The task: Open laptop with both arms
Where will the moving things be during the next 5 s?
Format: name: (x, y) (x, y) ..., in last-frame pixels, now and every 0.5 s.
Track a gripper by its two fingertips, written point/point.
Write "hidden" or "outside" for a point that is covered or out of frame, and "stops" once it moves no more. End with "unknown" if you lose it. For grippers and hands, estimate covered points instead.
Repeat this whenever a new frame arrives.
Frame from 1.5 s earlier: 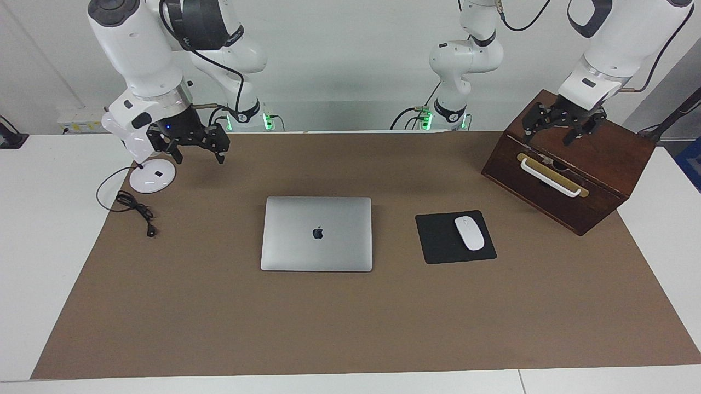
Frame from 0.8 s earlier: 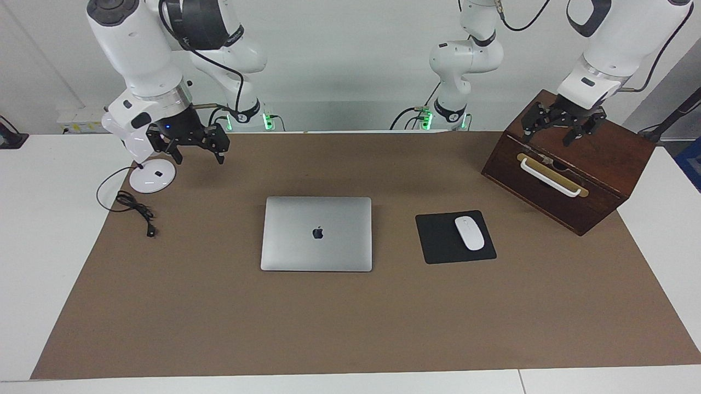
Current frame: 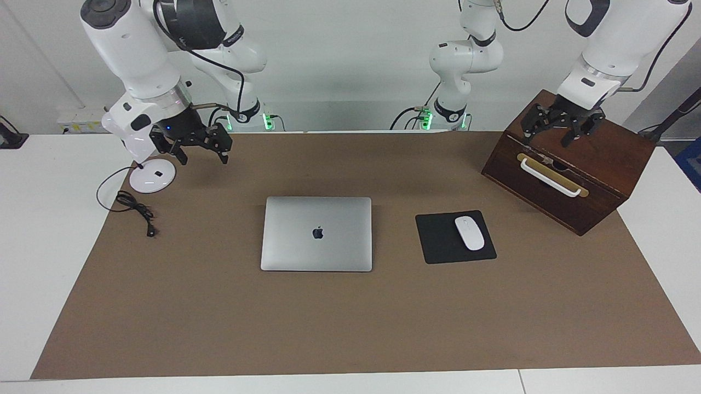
robot's left gripper: (528, 141)/(564, 143) (539, 146)/(546, 146) (541, 157)/(541, 157) (514, 183)/(514, 183) (466, 195)/(467, 195) (432, 197)/(432, 198) (395, 196)/(395, 197) (382, 199)/(382, 199) (372, 203)/(372, 203) (368, 208)/(368, 208) (364, 214)/(365, 214)
robot's right gripper: (187, 162)/(224, 161) (202, 161)/(237, 161) (227, 161)/(255, 169) (263, 168)/(278, 186) (294, 175)/(302, 195) (309, 186)/(315, 203) (315, 191)/(321, 207) (319, 196)/(324, 212) (326, 192)/(332, 207) stops

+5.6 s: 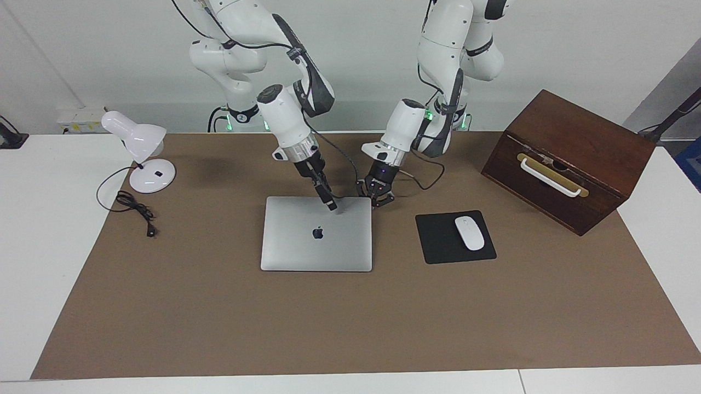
robot's right gripper: (328, 194)/(333, 209) (327, 195)/(332, 210) (323, 201)/(331, 213) (323, 206)/(330, 217) (322, 213)/(328, 223) (311, 220)/(317, 232) (307, 226)/(313, 237) (301, 236)/(307, 248) (297, 247)/(302, 260) (304, 237)/(313, 249) (288, 202)/(304, 214)

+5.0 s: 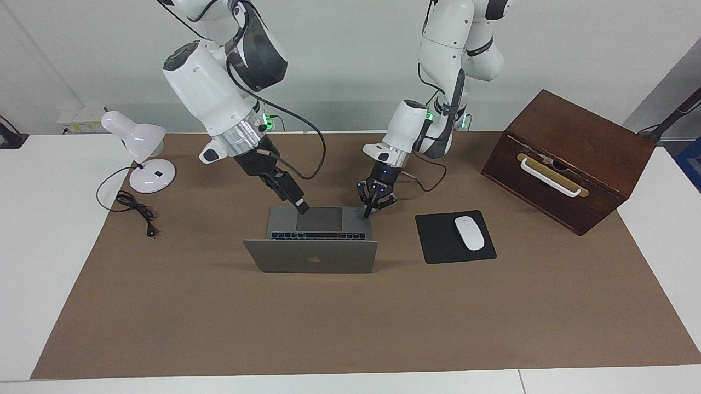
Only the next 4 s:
robot's left gripper: (366, 218)/(366, 218) (373, 218)/(373, 218) (391, 199)/(392, 199) (420, 175)/(427, 177) (451, 152)/(484, 160) (495, 146)/(529, 150) (519, 126)/(555, 126) (517, 127)/(552, 127) unknown
robot's right gripper: (286, 199)/(304, 211) (249, 178)/(280, 183) (200, 178)/(237, 176) (183, 162)/(220, 160) (164, 153)/(201, 153) (165, 158)/(203, 157) (162, 161)/(201, 161) (164, 164)/(203, 165) unknown

